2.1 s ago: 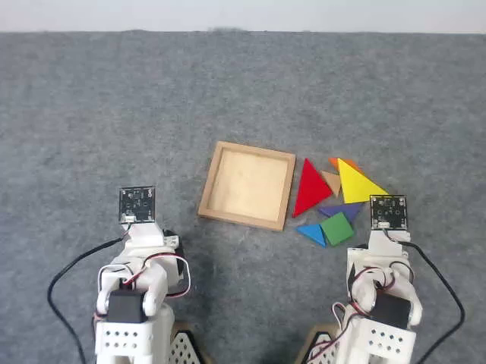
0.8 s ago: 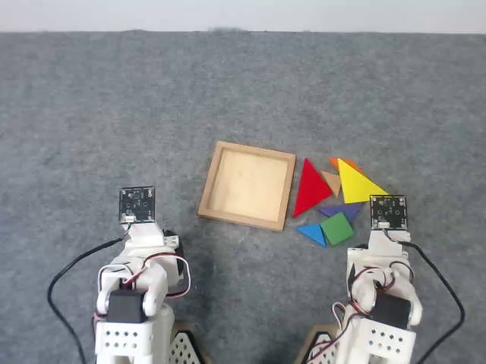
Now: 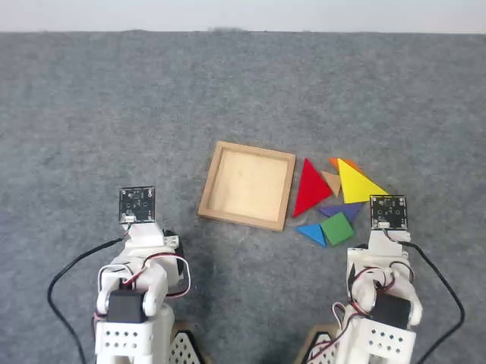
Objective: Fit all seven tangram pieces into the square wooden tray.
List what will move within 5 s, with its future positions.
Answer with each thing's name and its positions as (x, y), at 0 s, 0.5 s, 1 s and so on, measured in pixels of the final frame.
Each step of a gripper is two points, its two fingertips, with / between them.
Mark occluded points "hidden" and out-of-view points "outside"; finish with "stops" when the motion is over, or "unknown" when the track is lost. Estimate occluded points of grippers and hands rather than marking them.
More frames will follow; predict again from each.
right gripper: (374, 232)/(380, 233) (374, 232)/(380, 233) (374, 232)/(380, 233) (373, 232)/(379, 233) (370, 231)/(376, 232) (327, 237)/(333, 235) (342, 211)/(348, 208) (357, 184)/(363, 181) (344, 184)/(358, 174) (342, 191)/(362, 174) (347, 193)/(366, 176)

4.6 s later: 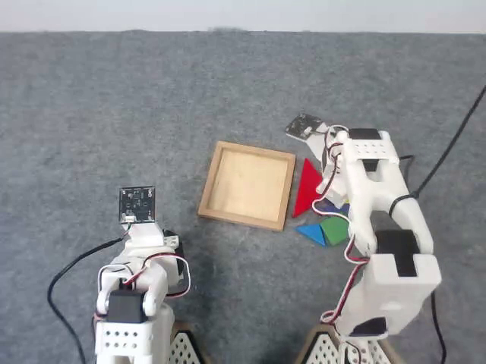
yellow large triangle: (358, 186) hidden hidden (368, 193) (376, 198) hidden hidden hidden (363, 218) (356, 198) (349, 178)
orange parallelogram: hidden hidden (347, 166) (351, 167) (354, 169) (355, 169) (355, 169) (355, 169) (356, 168) (357, 172) (359, 175)
purple medium triangle: (345, 212) (347, 214) (348, 217) (350, 218) (354, 224) hidden hidden hidden (342, 212) (339, 209) (337, 207)
green square: (336, 229) (336, 229) (336, 230) (336, 230) (335, 231) (332, 233) (329, 235) stops
right gripper: (342, 193)/(363, 174) (348, 194)/(366, 176) (353, 195)/(370, 179) (360, 191)/(375, 177) (366, 177)/(380, 166) (358, 199)/(373, 187) (347, 231)/(362, 217) (351, 230)/(366, 217) (360, 224)/(375, 212) (357, 200)/(372, 188) (353, 175)/(370, 165)

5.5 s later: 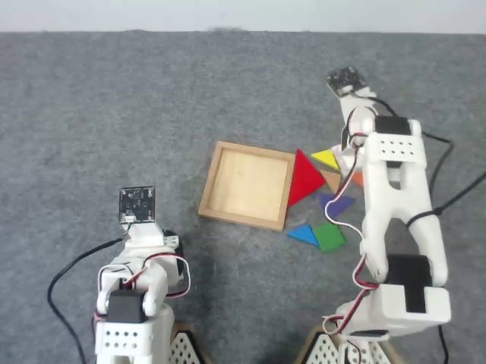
yellow large triangle: (342, 158) (341, 157) (339, 157) (339, 159) (338, 164) (330, 177) (326, 181) (334, 188) (332, 187) hidden hidden
red large triangle: (304, 179) (304, 179) (304, 179) (304, 179) (302, 185) (297, 208) (296, 215) stops
orange parallelogram: (360, 178) (360, 178) (360, 178) (360, 179) (359, 182) (357, 186) (357, 188) (355, 184) hidden hidden hidden
tan small triangle: (333, 181) (333, 181) (333, 181) (333, 181) (332, 184) (329, 196) (332, 199) hidden hidden hidden hidden
purple medium triangle: (334, 204) (334, 204) (334, 204) (334, 204) (335, 207) (339, 218) stops
right gripper: (350, 151)/(367, 142) (346, 147)/(366, 145) (342, 143)/(364, 147) (337, 144)/(361, 150) (333, 149)/(358, 153) (332, 158)/(357, 162) (329, 163)/(354, 165) (317, 180)/(342, 172) (323, 194)/(343, 175) (327, 195)/(344, 177) (329, 194)/(344, 178)

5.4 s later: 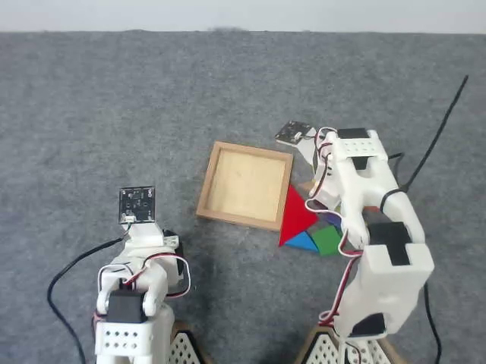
yellow large triangle: hidden hidden (305, 177) (271, 169) (236, 162) (229, 162) (229, 162) (224, 166) (213, 176) (217, 179) (222, 177)
right gripper: (331, 193)/(344, 179) (314, 183)/(327, 169) (297, 172)/(309, 160) (266, 161)/(281, 155) (239, 150)/(257, 148) (243, 151)/(260, 143) (246, 162)/(257, 154) (240, 167)/(248, 162) (231, 174)/(237, 170) (229, 172)/(235, 168) (224, 177)/(230, 173)

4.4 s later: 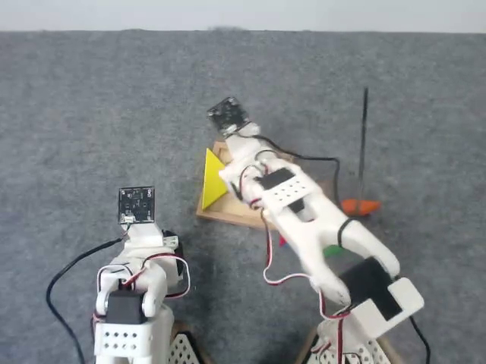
yellow large triangle: (216, 180) (222, 177) (224, 180) (225, 182) stops
right gripper: (230, 171)/(236, 167) (223, 177)/(229, 172) (226, 180)/(232, 175) (237, 175)/(243, 170) (247, 169)/(253, 166) (288, 171)/(294, 170) (286, 170)/(293, 168) (289, 169)/(295, 167) (296, 191)/(302, 188) (295, 198)/(303, 196) (293, 202)/(308, 200)

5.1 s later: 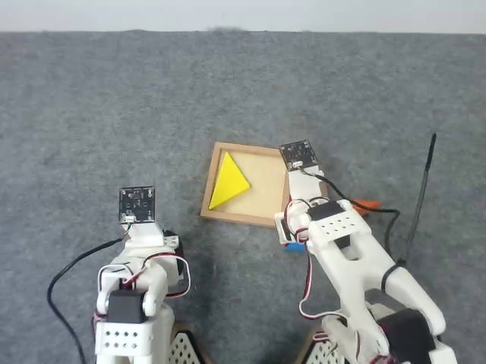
red large triangle: (299, 215) (299, 215) (299, 216) (301, 218) (309, 218) (318, 218) (320, 216) (329, 209) (330, 207) (332, 204) (333, 202)
orange parallelogram: (360, 206) (360, 206) (360, 206) (361, 205) hidden hidden (354, 187) hidden hidden hidden hidden
green square: hidden hidden hidden (325, 240) (329, 242) (333, 246) (333, 249) (337, 252) (338, 252) (340, 252) (342, 253)
blue small triangle: (302, 244) (302, 244) (302, 245) (303, 247) (307, 253) (311, 260) stops
right gripper: (293, 203)/(310, 200) (293, 208)/(313, 203) (292, 217)/(315, 209) (297, 218)/(321, 210) (311, 212)/(334, 205) (319, 209)/(342, 201) (307, 215)/(330, 208) (319, 214)/(339, 209) (322, 212)/(337, 205) (324, 209)/(339, 202) (326, 207)/(340, 199)

